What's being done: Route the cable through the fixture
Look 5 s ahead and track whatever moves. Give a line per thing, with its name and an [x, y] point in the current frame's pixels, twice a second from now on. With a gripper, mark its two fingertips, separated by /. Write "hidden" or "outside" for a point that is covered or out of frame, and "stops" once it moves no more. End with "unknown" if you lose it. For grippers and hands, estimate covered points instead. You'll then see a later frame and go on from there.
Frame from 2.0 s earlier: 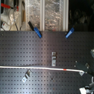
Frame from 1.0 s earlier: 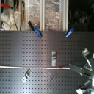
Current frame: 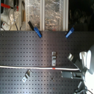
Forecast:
white cable with red mark: [40, 68] [41, 69] [41, 69] [41, 69] [42, 69] [41, 70] [40, 70] stops
robot's right gripper: [79, 69]/[78, 68] [80, 68]/[80, 67] [80, 70]/[79, 69] [83, 69]/[82, 69] [83, 69]/[82, 69] [81, 70]/[81, 69] [79, 70]/[78, 69] [80, 70]/[79, 69] [79, 69]/[79, 68] [79, 68]/[78, 67] [79, 68]/[79, 67]

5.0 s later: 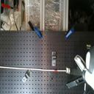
robot's right gripper: [79, 68]/[79, 67] [78, 68]/[78, 68] [77, 69]/[77, 68] [78, 69]/[77, 68] [76, 68]/[76, 68] [79, 68]/[78, 67] [80, 67]/[79, 67] [81, 66]/[80, 65] [82, 65]/[81, 65] [81, 66]/[80, 65] [80, 67]/[79, 66]

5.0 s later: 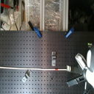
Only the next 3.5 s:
white cable with red mark: [41, 69] [41, 69] [41, 69] [41, 69] [40, 69] [40, 69] [40, 69] [38, 69]
robot's right gripper: [80, 67]/[79, 66] [80, 67]/[79, 66] [79, 67]/[79, 66] [79, 67]/[79, 66] [78, 68]/[79, 67] [77, 67]/[78, 66] [76, 65]/[77, 64] [71, 66]/[72, 66]

